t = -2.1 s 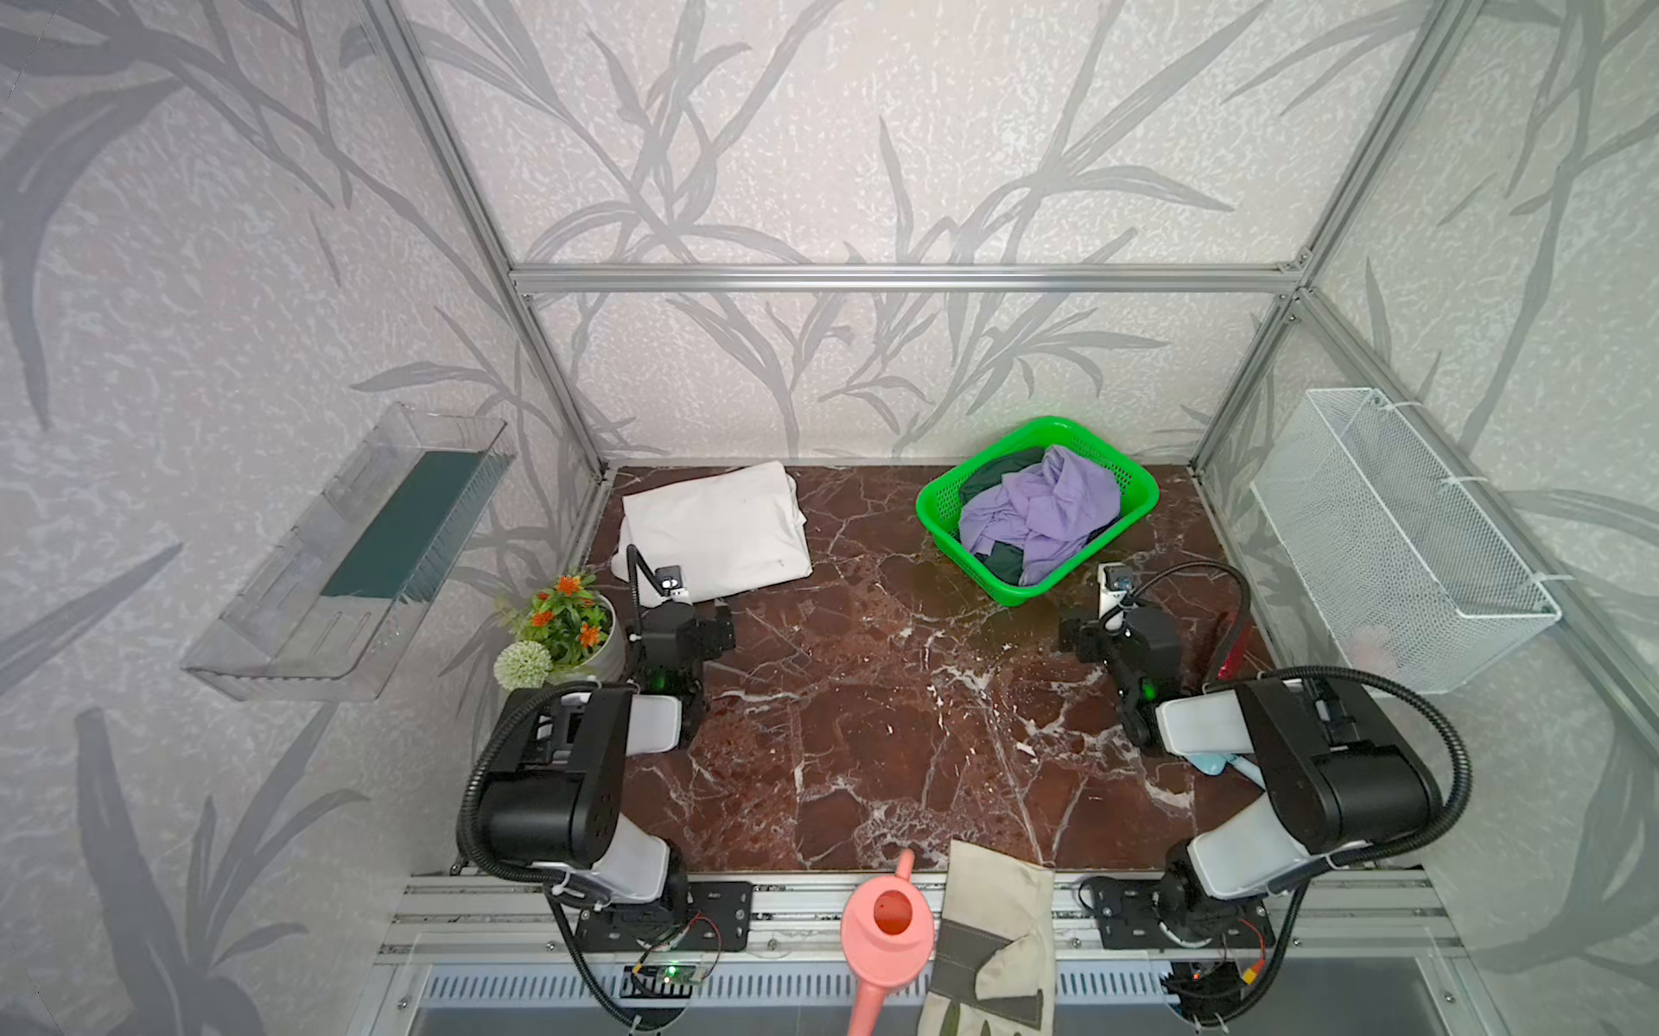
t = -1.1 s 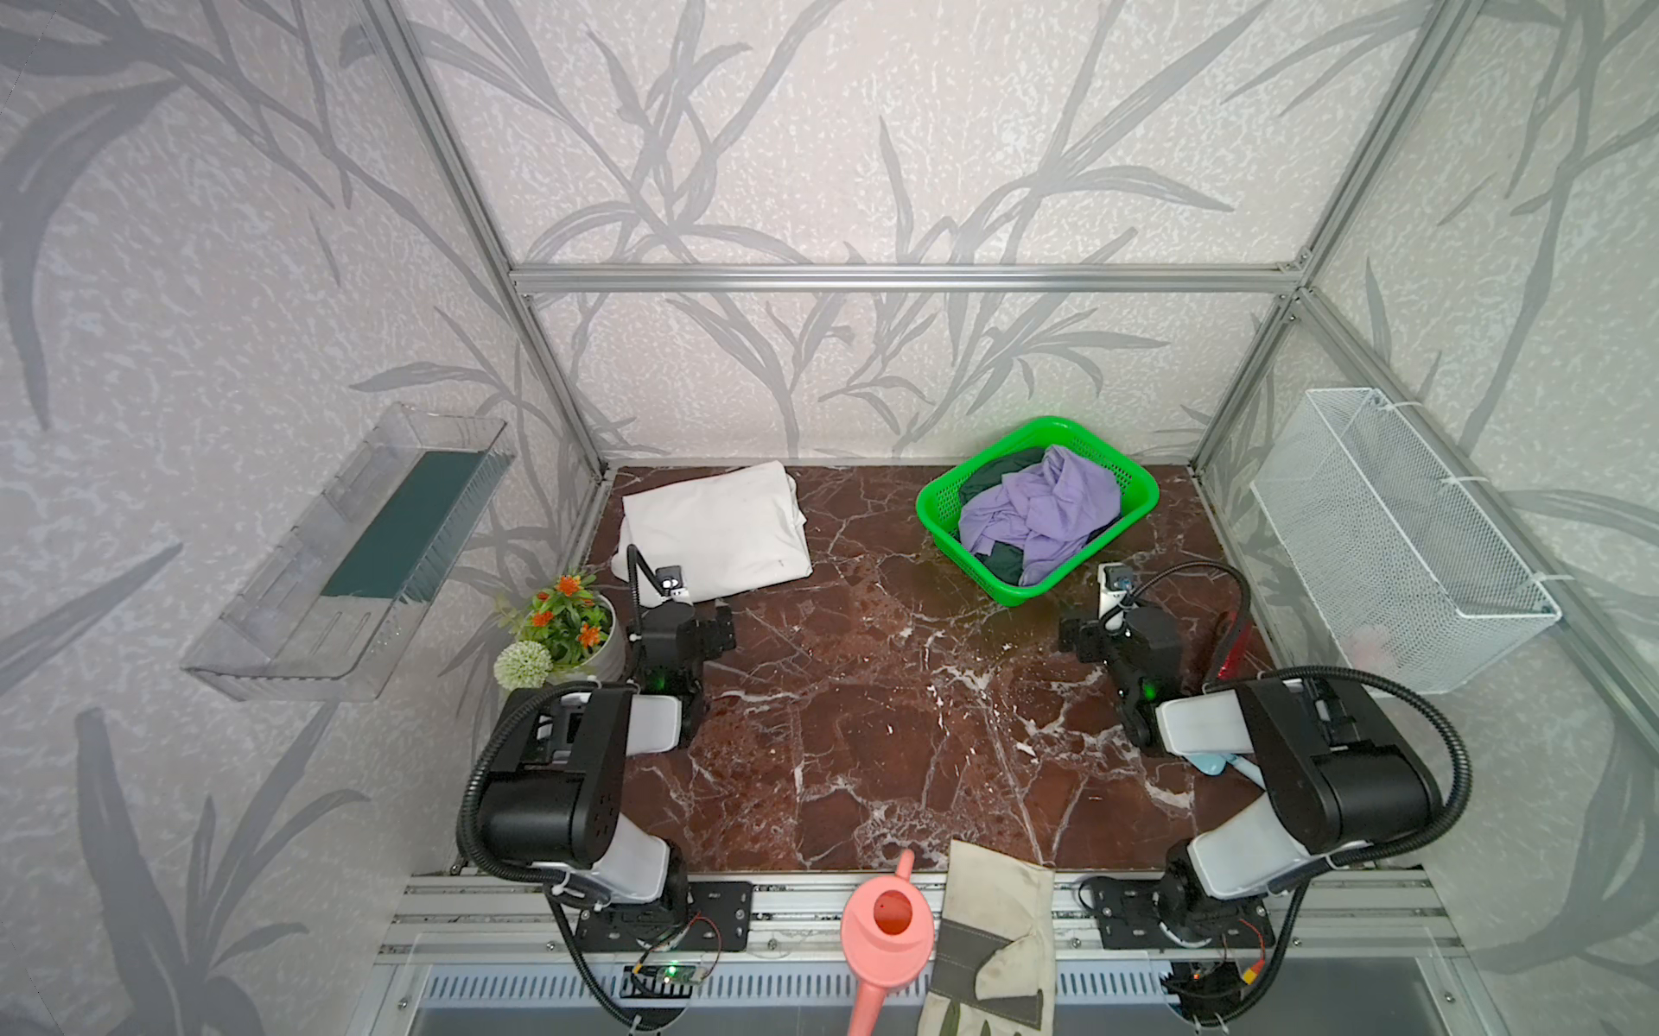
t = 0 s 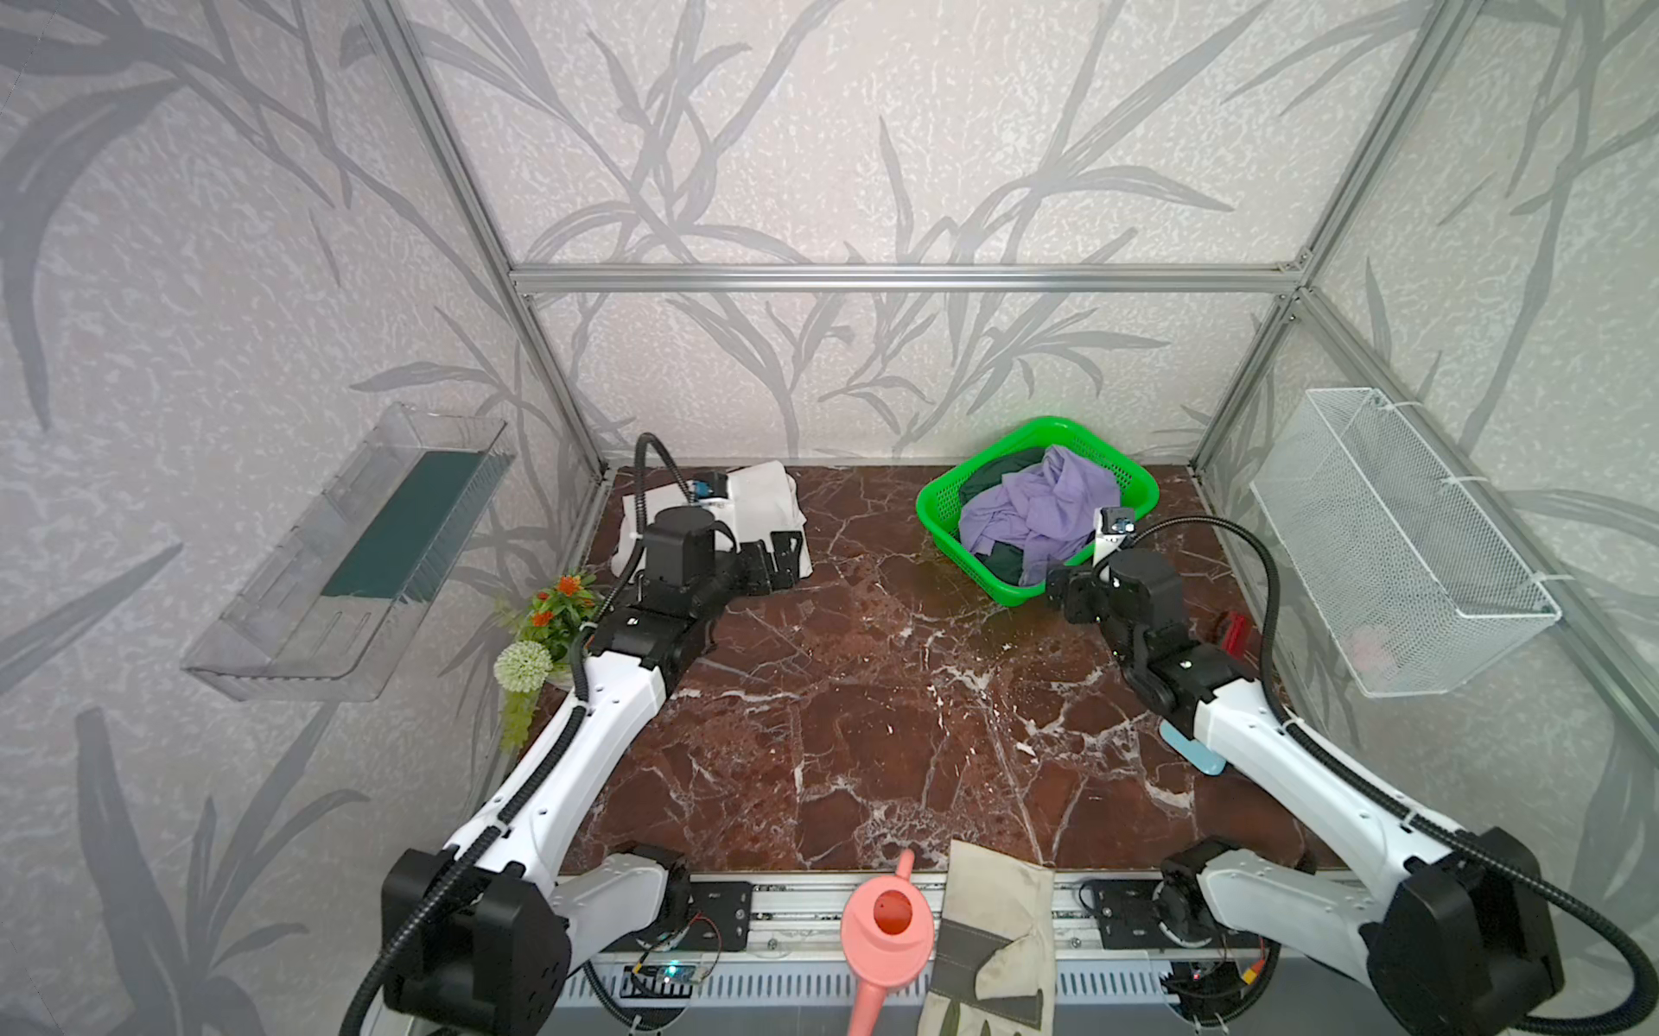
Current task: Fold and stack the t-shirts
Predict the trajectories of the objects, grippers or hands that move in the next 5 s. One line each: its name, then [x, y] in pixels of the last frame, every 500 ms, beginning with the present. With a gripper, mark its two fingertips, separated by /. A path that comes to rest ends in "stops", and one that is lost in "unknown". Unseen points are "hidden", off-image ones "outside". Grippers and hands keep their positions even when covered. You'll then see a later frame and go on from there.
green plastic basket: [1037, 508] [1037, 508] [1037, 508] [1037, 508] [1109, 495] [1138, 479] stops
purple t-shirt: [1042, 510] [1042, 510] [1042, 510] [1042, 510] [1122, 490] [1149, 477] stops
dark green t-shirt: [1027, 510] [1027, 510] [1027, 510] [1027, 510] [1099, 492] [1131, 477] stops
robot's left gripper: [737, 543]/[797, 541] [819, 566]/[870, 582] [846, 560]/[895, 576] [838, 560]/[889, 576] [838, 561]/[889, 577] [841, 563]/[893, 579] [845, 565]/[895, 582] [855, 574]/[903, 593] stops
robot's right gripper: [1051, 560]/[1122, 558] [1005, 583]/[1066, 575] [956, 568]/[997, 549] [968, 570]/[981, 563] [1008, 526]/[1017, 524] [1038, 496]/[1048, 494] [1033, 495]/[1066, 489] [1125, 458]/[1164, 465] [1144, 478]/[1159, 481] [1152, 440]/[1154, 441] [1135, 380]/[1182, 384]

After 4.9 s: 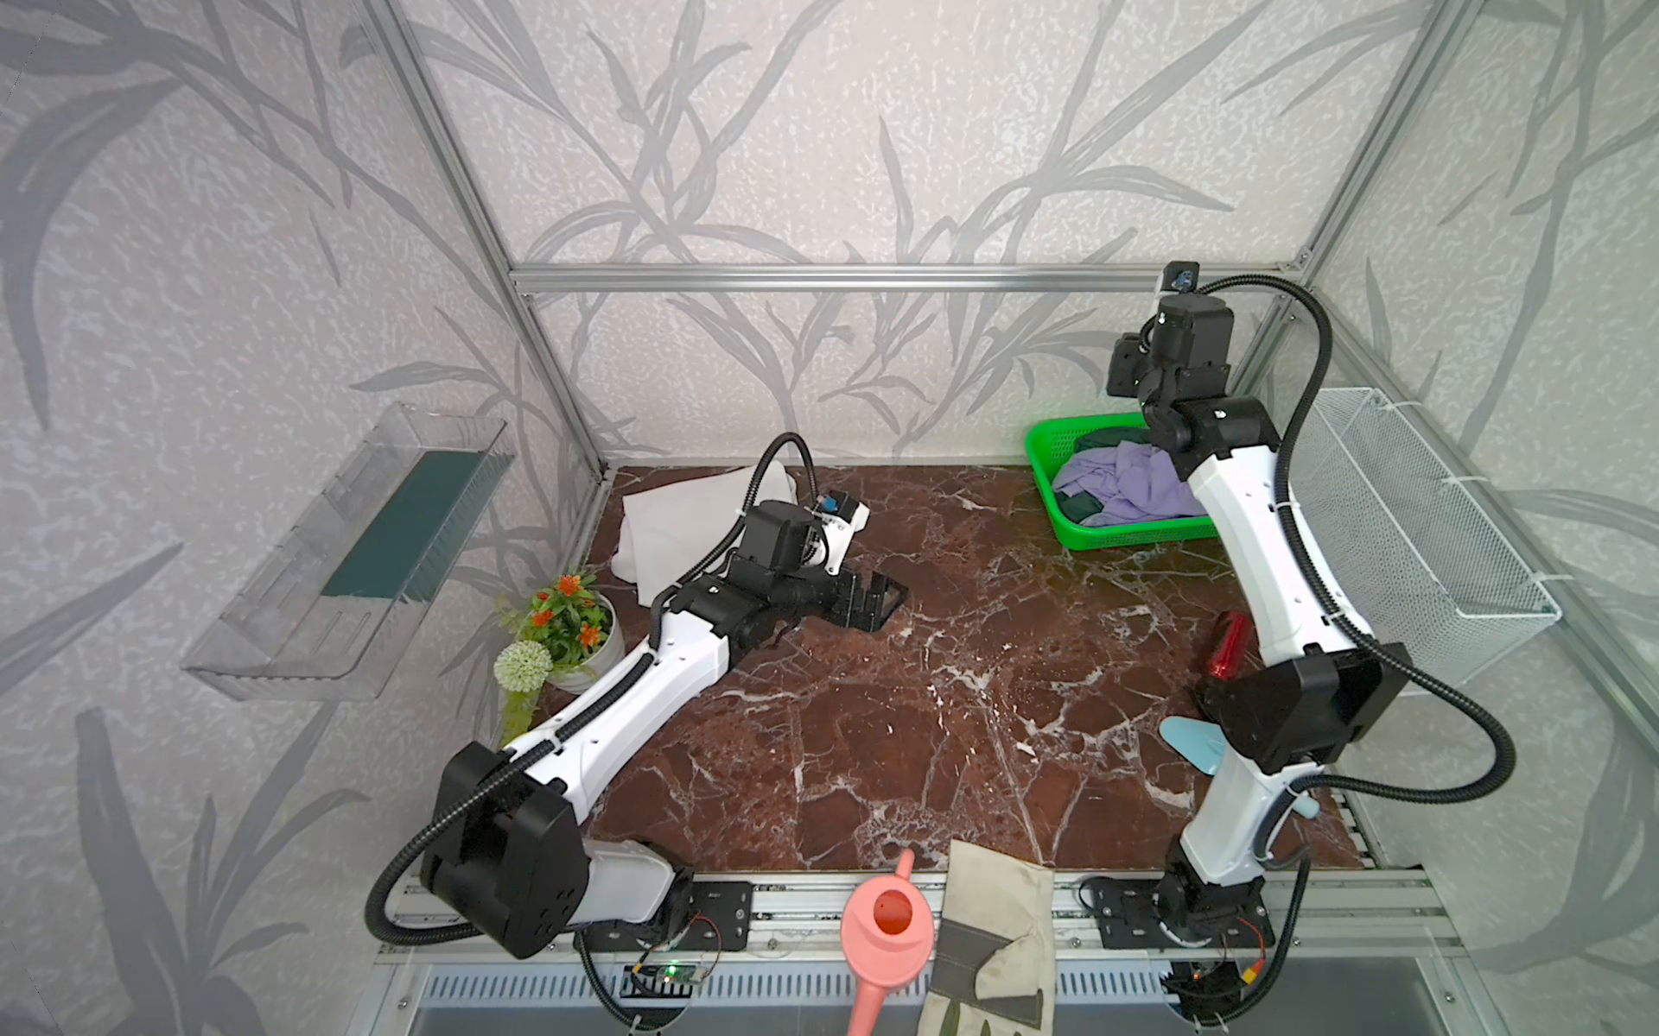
purple t-shirt: [1143, 482] [1143, 482] [1143, 482] [1143, 482] [1100, 501] [1020, 537] [950, 576] [886, 616] stops
robot's left gripper: [856, 579]/[905, 601] [856, 580]/[905, 602] [866, 577]/[912, 602] [865, 576]/[912, 601] [859, 568]/[907, 596] [794, 569]/[855, 592] [753, 672]/[813, 677] [750, 695]/[803, 687] [741, 701]/[784, 689] [711, 692]/[745, 674] [736, 676]/[736, 676]
robot's right gripper: [1132, 346]/[1164, 348] [1137, 474]/[1183, 480] [1130, 477]/[1164, 482] [1160, 492]/[1162, 492] [1168, 405]/[1171, 406] [1080, 372]/[1083, 372] [891, 601]/[894, 601] [802, 579]/[847, 569] [980, 655]/[1030, 654] [1008, 666]/[1058, 670] [1014, 653]/[1063, 658]

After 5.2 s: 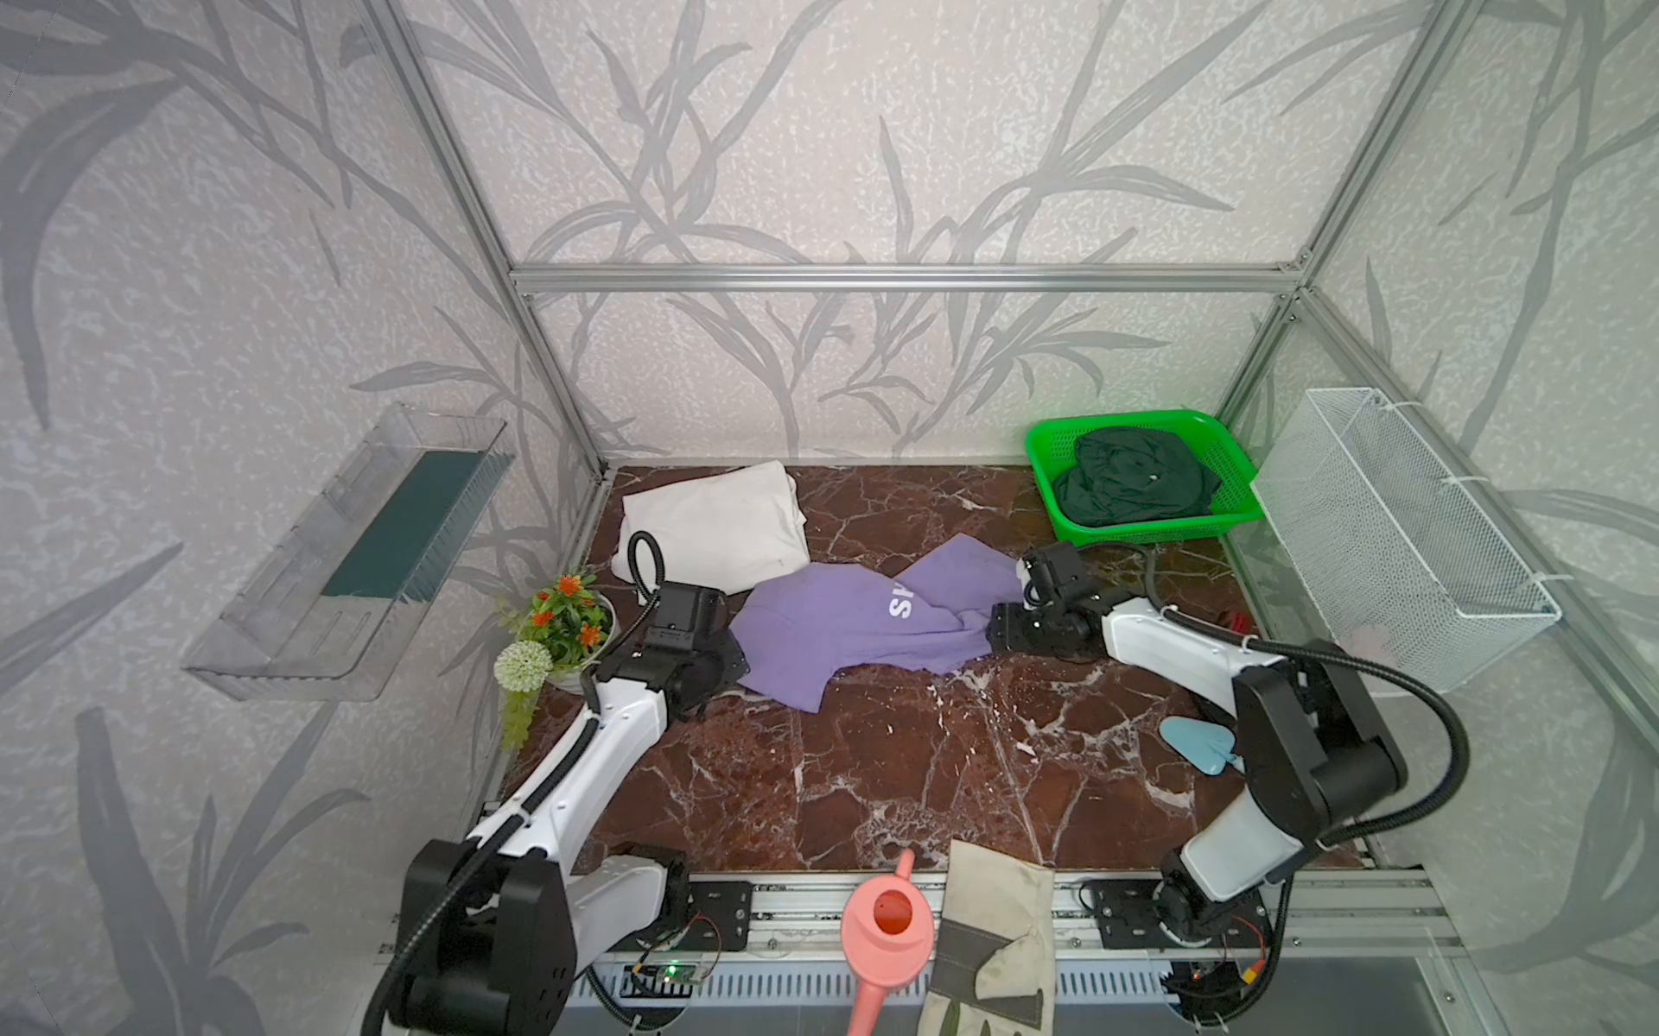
purple t-shirt: [876, 622] [871, 629] [895, 665] [902, 679] [902, 679] [903, 678] [911, 677] stops
robot's right gripper: [989, 635]/[1032, 639] [1008, 630]/[1010, 630] [985, 569]/[988, 569] [976, 628]/[1013, 625] [972, 637]/[1003, 632] [984, 650]/[987, 649] [1010, 619]/[1012, 619] [1083, 608]/[1087, 609] [1041, 608]/[1071, 609] [1018, 674]/[1044, 672] [1013, 661]/[1032, 659]

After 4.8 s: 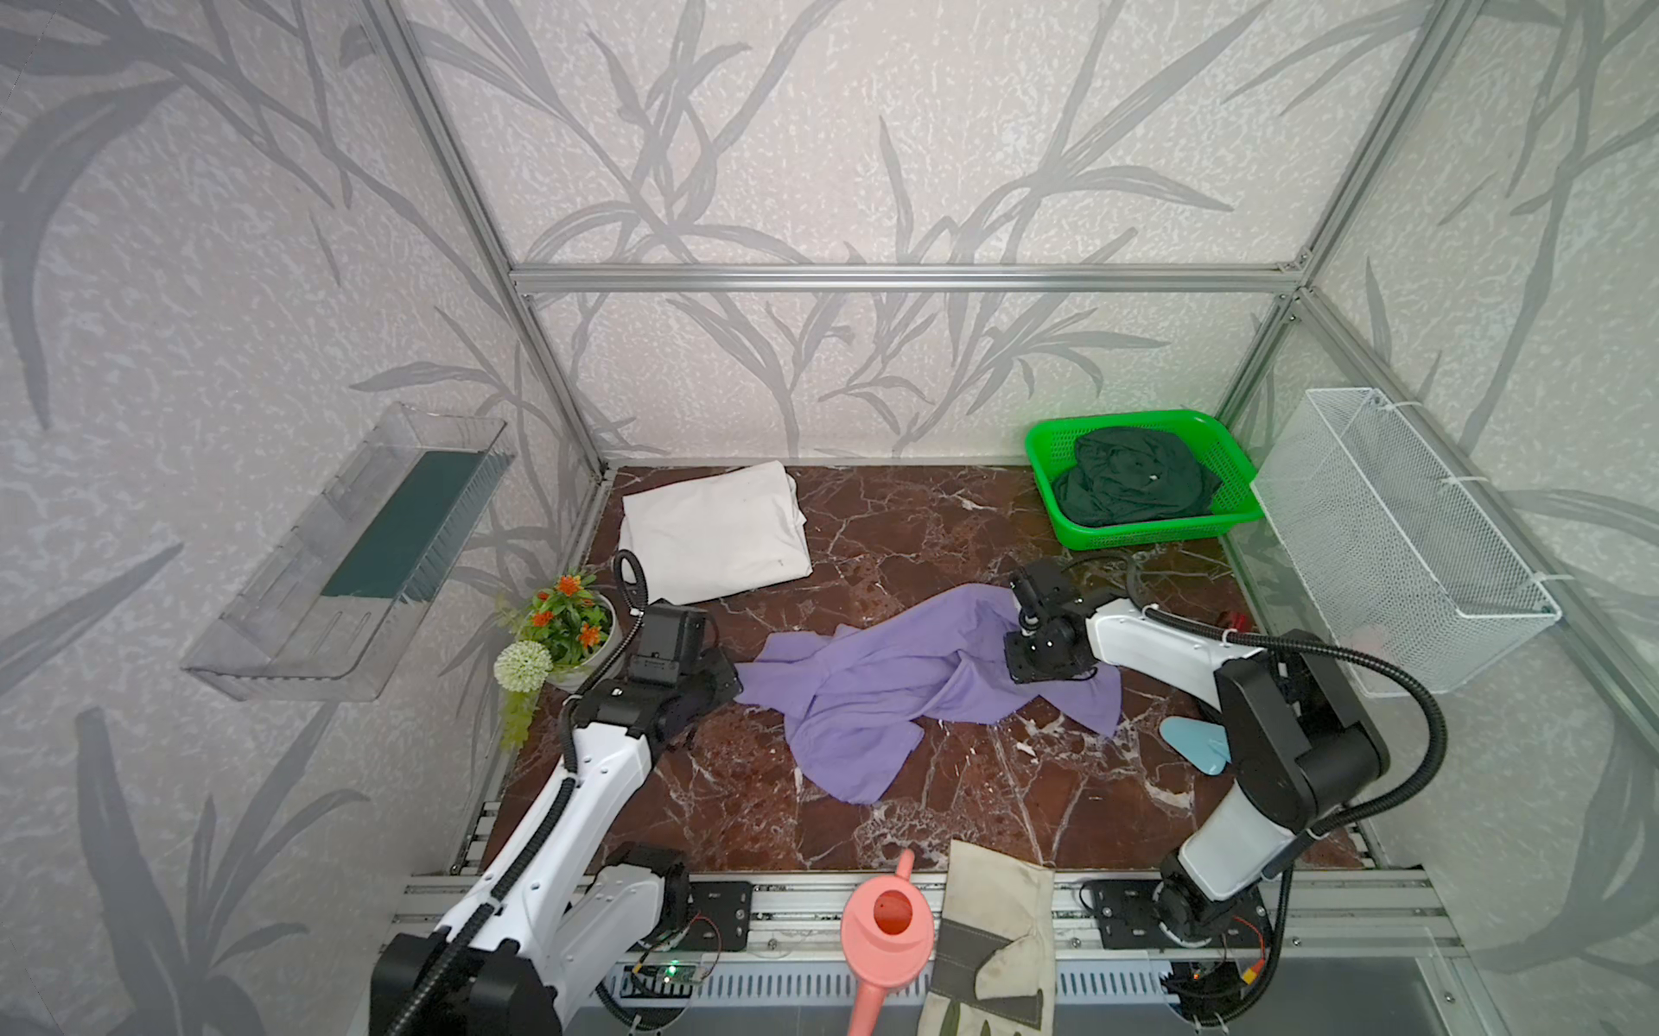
purple t-shirt: [920, 676] [920, 676] [920, 676] [920, 679] [920, 679] [920, 679] [920, 679] [920, 679] [927, 643] [917, 599] [891, 635]
robot's left gripper: [722, 675]/[722, 675] [722, 676]/[722, 676] [721, 675]/[722, 675] [722, 673]/[722, 673] [724, 673]/[724, 673] [725, 673]/[725, 673] [725, 673]/[725, 673] [718, 662]/[718, 662] [670, 546]/[670, 546] [559, 486]/[559, 486] [338, 541]/[338, 541]
robot's right gripper: [1014, 670]/[1037, 668] [1019, 654]/[1022, 653] [1045, 613]/[1047, 613] [1066, 649]/[1083, 658] [1074, 663]/[1102, 672] [1066, 687]/[1089, 691] [1065, 687]/[1076, 689] [1071, 627]/[1073, 627] [1145, 516]/[1147, 516] [1276, 439]/[1278, 439] [1426, 481]/[1427, 481]

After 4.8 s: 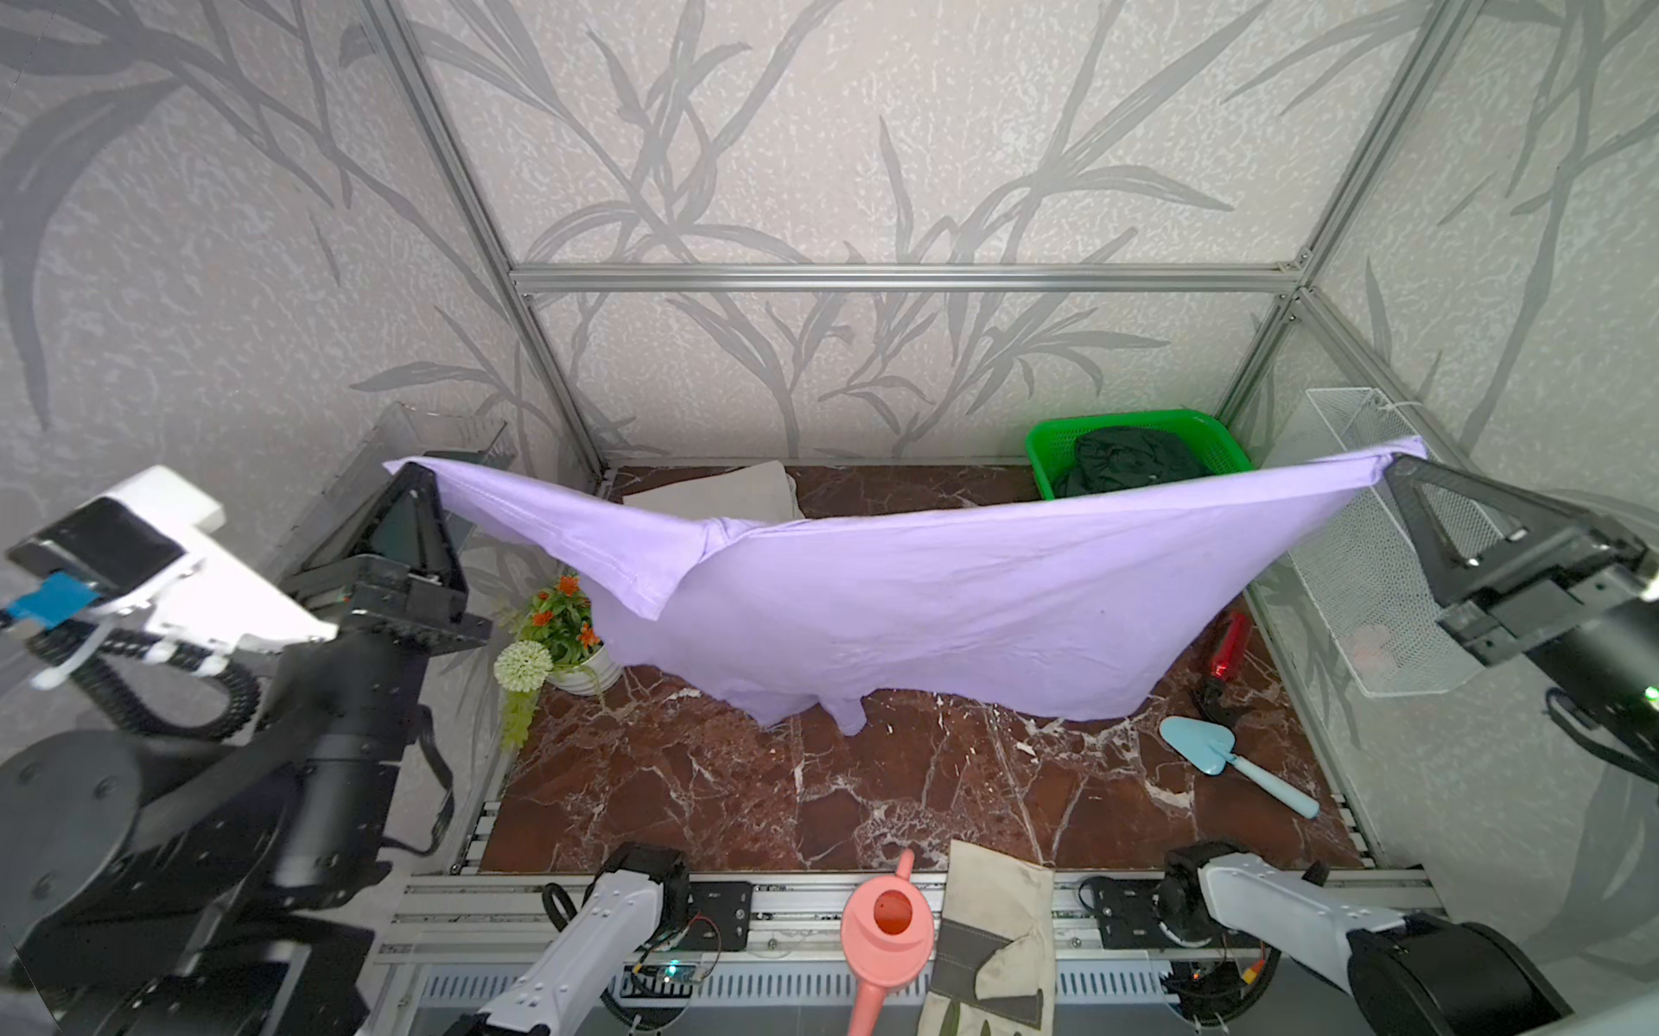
purple t-shirt: [902, 596] [870, 714] [875, 761] [863, 719] [865, 706] [868, 693] stops
robot's left gripper: [419, 518]/[419, 518] [322, 557]/[322, 557] [624, 550]/[624, 550] [670, 559]/[670, 559] [686, 534]/[686, 534] [703, 490]/[731, 473] [747, 553]/[769, 539] [770, 577]/[791, 562] [782, 552]/[786, 548] [798, 500]/[805, 498] [729, 496]/[744, 491]
robot's right gripper: [1378, 449]/[1380, 449] [1377, 521]/[1378, 520] [1116, 568]/[1118, 569] [1058, 565]/[1060, 566] [1040, 532]/[1042, 532] [1010, 494]/[1034, 505] [966, 560]/[997, 567] [961, 617]/[992, 624] [955, 621]/[985, 629] stops

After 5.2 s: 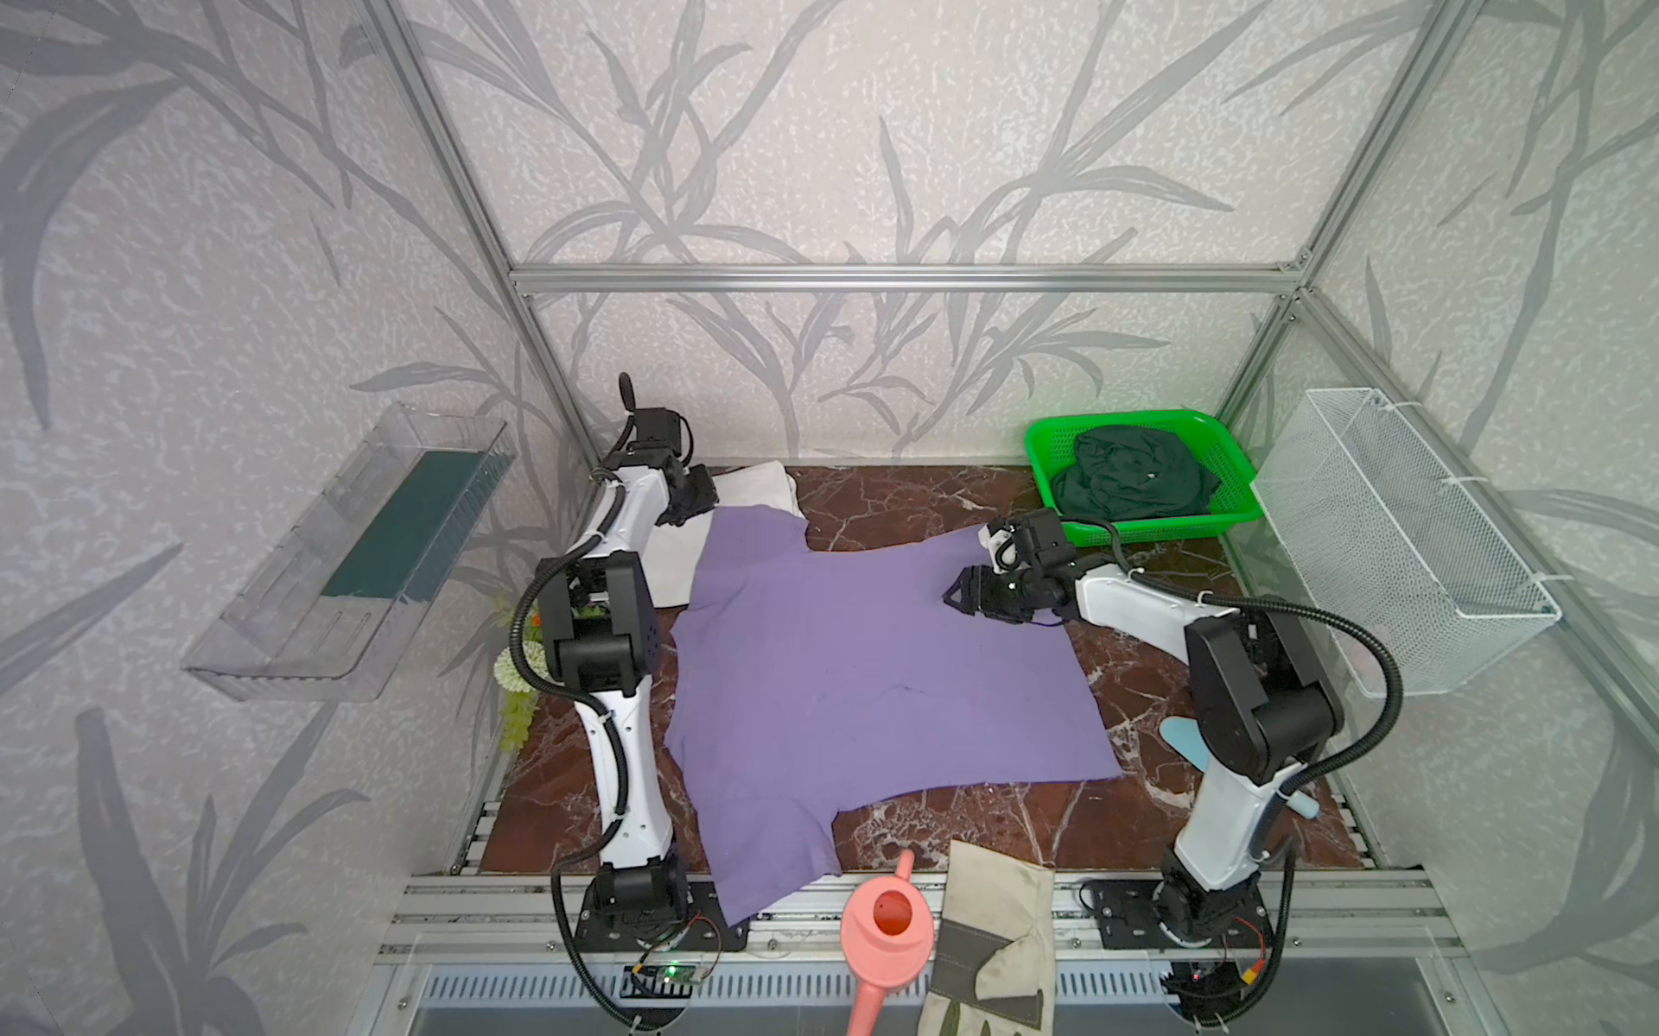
robot's right gripper: [946, 598]/[975, 605] [975, 514]/[1004, 521] [978, 530]/[1008, 537] [986, 527]/[1016, 534] [990, 518]/[1020, 526] [989, 519]/[1020, 526] [990, 519]/[1020, 526] [990, 532]/[1021, 540] [992, 531]/[1022, 540] [1000, 523]/[1030, 531] [997, 507]/[1021, 513]

